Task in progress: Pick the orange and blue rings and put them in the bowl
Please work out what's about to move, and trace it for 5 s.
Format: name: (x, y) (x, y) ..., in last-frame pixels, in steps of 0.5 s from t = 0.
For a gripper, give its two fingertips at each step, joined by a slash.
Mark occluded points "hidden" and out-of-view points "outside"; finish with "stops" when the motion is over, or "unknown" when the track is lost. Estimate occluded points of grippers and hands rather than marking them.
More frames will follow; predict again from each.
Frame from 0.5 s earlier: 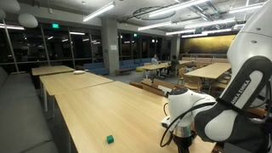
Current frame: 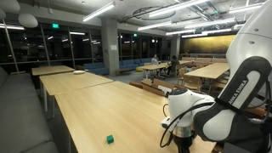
orange ring: hidden hidden hidden hidden hidden hidden (178, 140) (179, 123) (181, 122) (182, 129) (182, 129)
gripper: outside outside outside outside outside outside (176, 137)/(179, 143) (177, 119)/(180, 125) (181, 116)/(184, 121) (176, 110)/(181, 118) (184, 99)/(185, 105)

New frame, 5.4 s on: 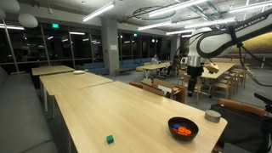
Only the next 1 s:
gripper: (192, 91)/(190, 96) (196, 89)/(193, 94) (202, 93)/(198, 97)

